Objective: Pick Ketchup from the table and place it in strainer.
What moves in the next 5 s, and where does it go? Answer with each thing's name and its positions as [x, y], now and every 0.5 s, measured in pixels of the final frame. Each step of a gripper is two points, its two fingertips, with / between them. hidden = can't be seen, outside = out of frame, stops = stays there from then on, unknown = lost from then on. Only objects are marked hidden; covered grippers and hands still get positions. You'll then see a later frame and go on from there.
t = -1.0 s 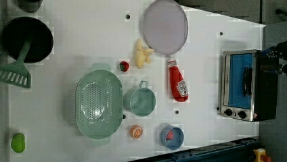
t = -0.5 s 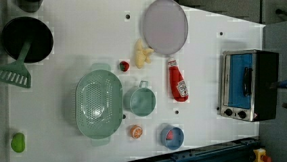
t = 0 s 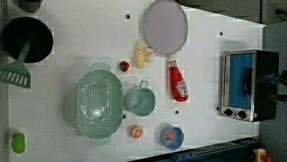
red ketchup bottle: [178, 81] [178, 81] [178, 82] [178, 82] [178, 82] [179, 80] [185, 78] [193, 77] [186, 80] [147, 93] [109, 106]
robot gripper: [260, 79]/[269, 97] [211, 90]/[227, 95] [197, 92]/[212, 94] [184, 93]/[196, 93] [172, 93]/[183, 93] [171, 93]/[178, 92] [175, 93]/[182, 93] [180, 94]/[187, 95] [171, 98]/[178, 99] [134, 110]/[141, 110] [96, 122]/[103, 121]

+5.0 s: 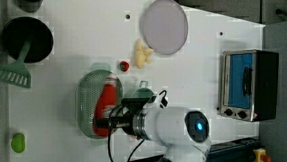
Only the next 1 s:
red ketchup bottle: [106, 107] [102, 107] [98, 106]
robot gripper: [93, 123]/[100, 122] [125, 103]/[137, 107] [157, 83]/[175, 92]

